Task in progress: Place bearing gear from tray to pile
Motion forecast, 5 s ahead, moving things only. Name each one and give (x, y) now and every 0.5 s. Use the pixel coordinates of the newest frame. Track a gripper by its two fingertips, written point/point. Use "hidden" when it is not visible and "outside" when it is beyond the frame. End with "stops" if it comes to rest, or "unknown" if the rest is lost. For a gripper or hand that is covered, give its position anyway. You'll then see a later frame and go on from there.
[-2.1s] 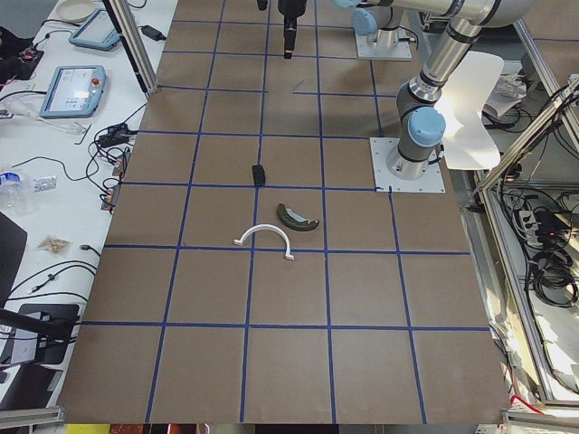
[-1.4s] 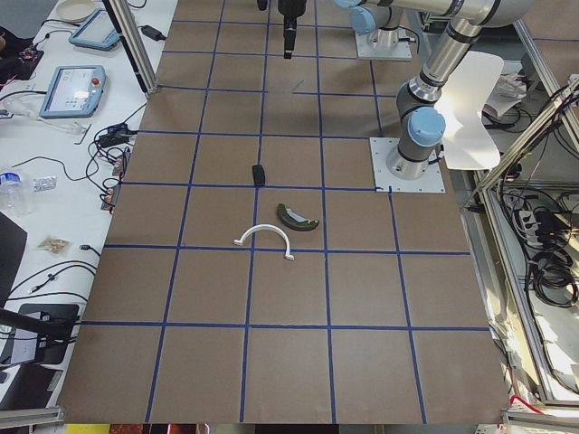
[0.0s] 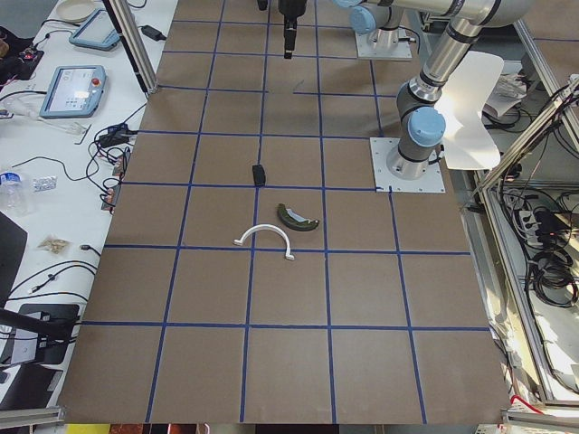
robot's right gripper: outside outside outside outside outside outside outside outside (273, 20)/(274, 18) (272, 60)/(274, 57) (279, 92)/(281, 89)

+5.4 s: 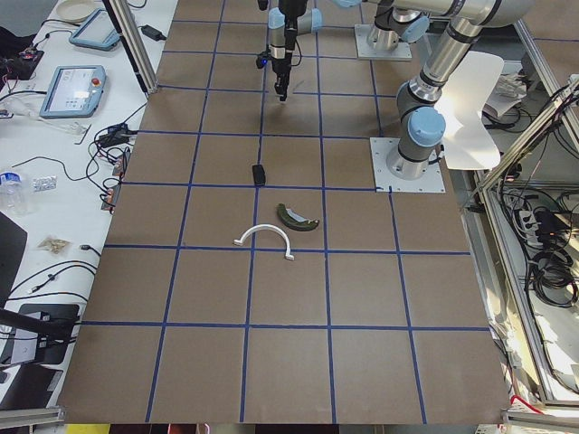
small black bearing gear: (282, 99) (280, 100) (279, 101) (278, 102) (278, 102) (278, 102) (278, 102) (278, 102) (278, 103) (269, 110) (272, 130)
robot's left gripper: (288, 59)/(288, 41) (289, 59)/(289, 41) (286, 69)/(287, 51) (284, 93)/(284, 76) (283, 100)/(282, 84) (285, 105)/(283, 90) (281, 109)/(280, 94) (280, 110)/(279, 98) (278, 107)/(278, 102) (268, 111)/(268, 106) (274, 129)/(275, 124)
robot's right gripper: (284, 103)/(286, 100) (279, 104)/(283, 97) (272, 79)/(278, 69) (270, 34)/(274, 25) (274, 8)/outside outside outside outside outside outside outside

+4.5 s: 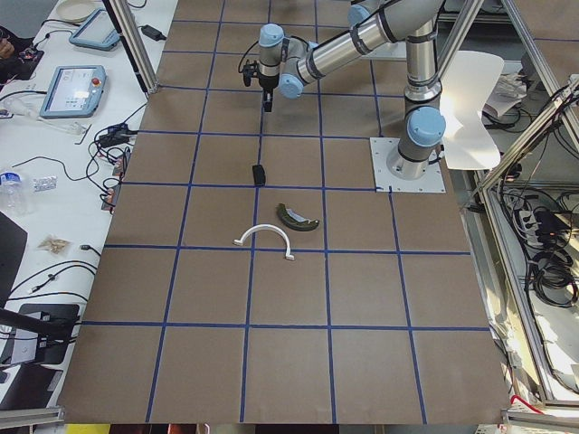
small black bearing gear: (268, 110) (273, 132) (277, 154) (282, 176) (285, 189) stops
robot's left gripper: (267, 112)/(267, 107) (275, 132)/(276, 126) (286, 165)/(288, 159) (287, 185)/(289, 179) (287, 191)/(289, 185) (284, 193)/(289, 174) (274, 159)/(277, 140) (274, 104)/(275, 86) (280, 62)/(280, 44) (270, 58)/(272, 40) (270, 58)/(272, 39)
robot's right gripper: outside outside outside outside outside outside outside outside (258, 24)/(259, 23) (261, 58)/(262, 57) (276, 91)/(276, 90)

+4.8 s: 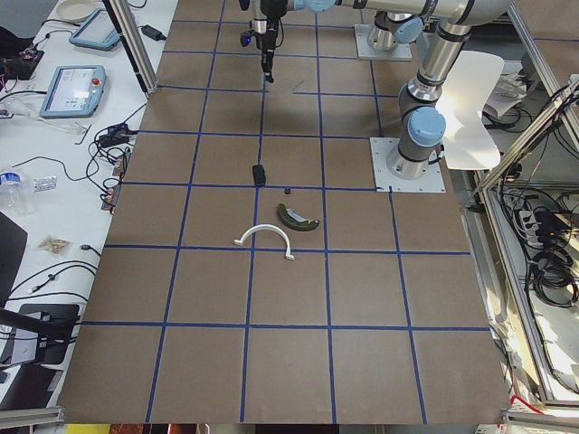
small black bearing gear: (271, 80) (275, 91) (279, 100) (280, 100) (280, 100) (280, 100) (280, 102) (279, 102) (279, 101) (279, 105) (282, 131)
robot's left gripper: (270, 58)/(272, 39) (271, 58)/(272, 39) (274, 61)/(275, 43) (274, 82)/(274, 64) (273, 100)/(273, 84) (279, 100)/(277, 86) (281, 108)/(279, 93) (280, 107)/(279, 93) (281, 105)/(280, 100) (277, 104)/(277, 100) (274, 124)/(274, 119)
robot's right gripper: (270, 82)/(271, 81) (281, 99)/(282, 98) (272, 96)/(273, 93) (259, 81)/(262, 75) (258, 37)/(261, 31) (277, 4)/outside outside outside outside stops

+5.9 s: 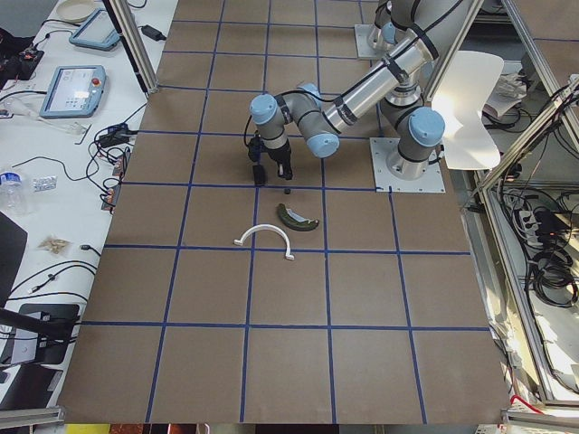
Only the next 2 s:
robot's left gripper: (289, 179)/(289, 174) (287, 185)/(288, 171) (274, 152)/(274, 132) (269, 84)/(269, 66) (276, 66)/(276, 48)

